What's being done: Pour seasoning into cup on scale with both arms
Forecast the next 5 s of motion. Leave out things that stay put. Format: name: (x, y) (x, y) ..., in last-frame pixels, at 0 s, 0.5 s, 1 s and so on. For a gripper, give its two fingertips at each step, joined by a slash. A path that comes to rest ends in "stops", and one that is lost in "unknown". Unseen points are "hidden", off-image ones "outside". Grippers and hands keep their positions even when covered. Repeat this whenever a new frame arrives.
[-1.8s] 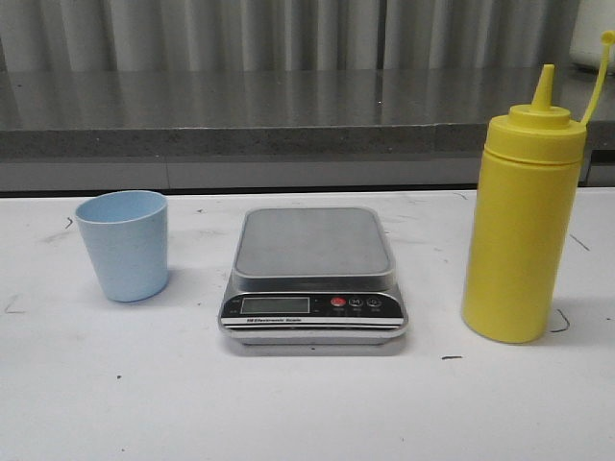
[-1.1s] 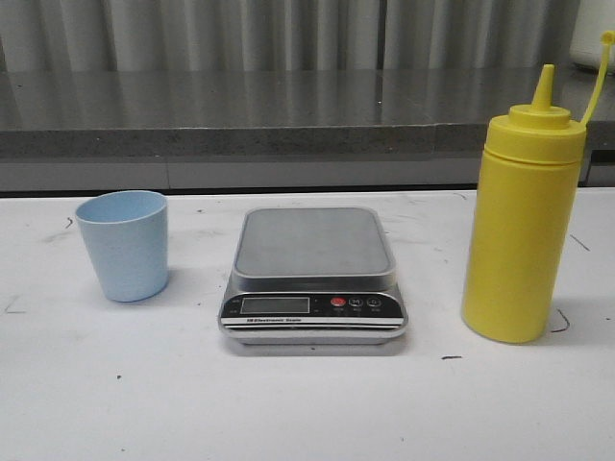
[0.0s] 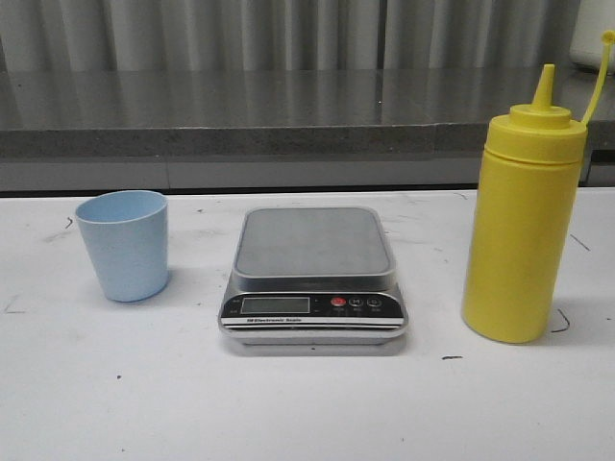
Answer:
light blue plastic cup: (124, 245) (124, 245) (124, 245) (124, 245) (124, 245) (122, 241) (216, 176) (294, 171) (301, 189) stops
robot's left gripper: outside outside outside outside (54, 216)/(106, 217) (85, 241)/(94, 242) (162, 161)/(164, 161) (278, 171)/(280, 171) (266, 184)/(289, 187) (227, 57)/(265, 56) outside

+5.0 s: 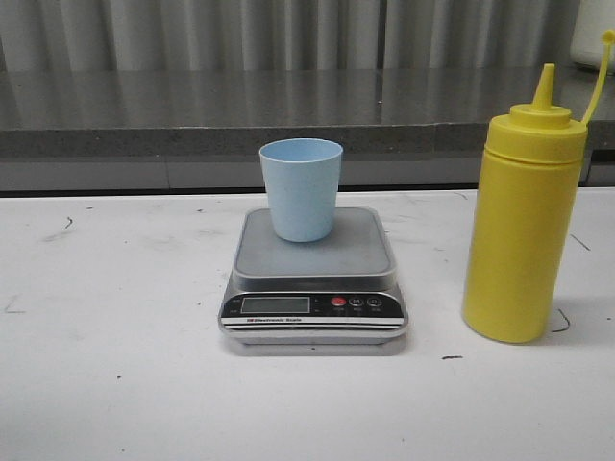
yellow squeeze bottle: (523, 218) (523, 218) (523, 218) (523, 218) (523, 218) (523, 218) (525, 218) (528, 201) (524, 158) (510, 101) (488, 62)
robot's right gripper: outside outside outside outside outside (563, 269)/outside (507, 263)/(579, 258) (501, 280)/(558, 275) (512, 211)/(570, 206) (504, 194)/(554, 171) (497, 143)/(512, 94)

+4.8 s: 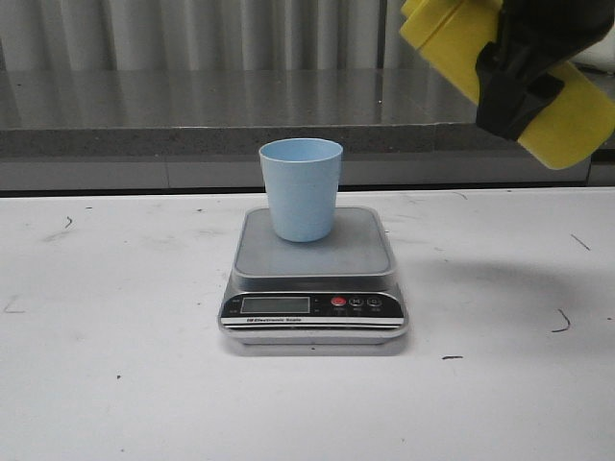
yellow squeeze bottle: (502, 64) (464, 59) (426, 53) (452, 29) (512, 4) (553, 38) (529, 114) (513, 158) (512, 177) stops
robot's right gripper: (516, 149)/(548, 108) (466, 119)/(451, 68) (461, 95)/(437, 47) (454, 123)/(464, 69) (519, 22)/outside (547, 106)/(604, 91) (507, 174)/(550, 165) (497, 232)/(538, 224) (495, 224)/(546, 214) (556, 214)/outside outside

